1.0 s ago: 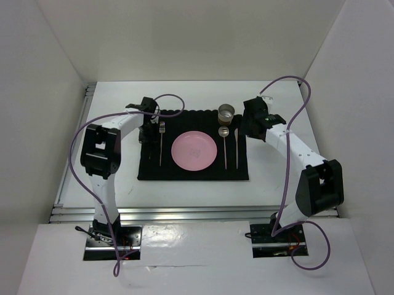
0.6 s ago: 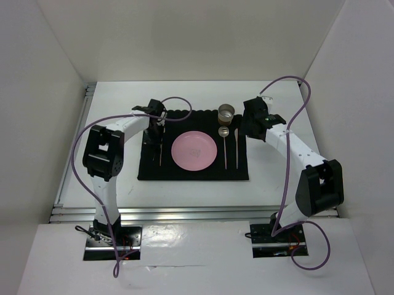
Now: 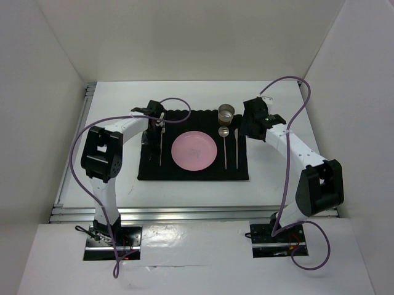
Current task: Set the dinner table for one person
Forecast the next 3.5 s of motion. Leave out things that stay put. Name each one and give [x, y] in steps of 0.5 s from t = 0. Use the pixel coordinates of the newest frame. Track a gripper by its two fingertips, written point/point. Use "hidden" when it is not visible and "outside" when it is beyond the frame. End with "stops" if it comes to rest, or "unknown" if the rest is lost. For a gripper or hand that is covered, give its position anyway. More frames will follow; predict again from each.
robot's left gripper: [153, 150]/[153, 150] [148, 149]/[148, 149] [152, 150]/[154, 151] [152, 149]/[154, 149] [141, 131]/[144, 131] [89, 148]/[92, 147] [87, 155]/[90, 154] [90, 153]/[93, 153]
robot's right gripper: [246, 133]/[260, 136] [246, 133]/[260, 136] [246, 133]/[261, 136] [246, 133]/[261, 136] [248, 133]/[263, 136] [254, 134]/[274, 140] [261, 135]/[282, 144] [262, 140]/[283, 150]

